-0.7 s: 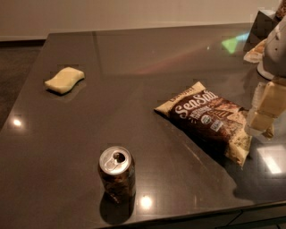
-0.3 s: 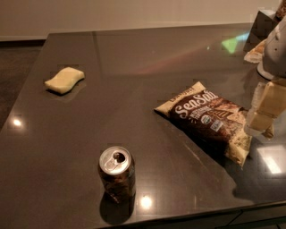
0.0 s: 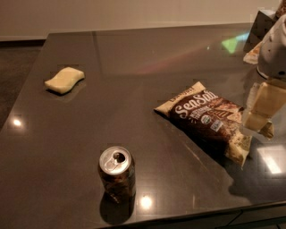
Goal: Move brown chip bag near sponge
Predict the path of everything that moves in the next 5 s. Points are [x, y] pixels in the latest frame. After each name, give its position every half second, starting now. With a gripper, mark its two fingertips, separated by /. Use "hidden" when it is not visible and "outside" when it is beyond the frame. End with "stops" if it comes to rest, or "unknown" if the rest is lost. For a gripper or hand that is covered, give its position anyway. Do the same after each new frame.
brown chip bag: [214, 122] [214, 122] [214, 122] [214, 121] [213, 117] [208, 109] [195, 98] [171, 87] [149, 78] [130, 72] [114, 68]
robot gripper: [246, 133]/[246, 60] [227, 140]/[240, 71] [219, 144]/[235, 82] [214, 148]/[230, 92] [213, 140]/[225, 100] [210, 123]/[218, 104] [198, 106]/[202, 96] [176, 93]/[181, 84] [156, 83]/[160, 74] [138, 76]/[142, 67] [122, 71]/[126, 63]

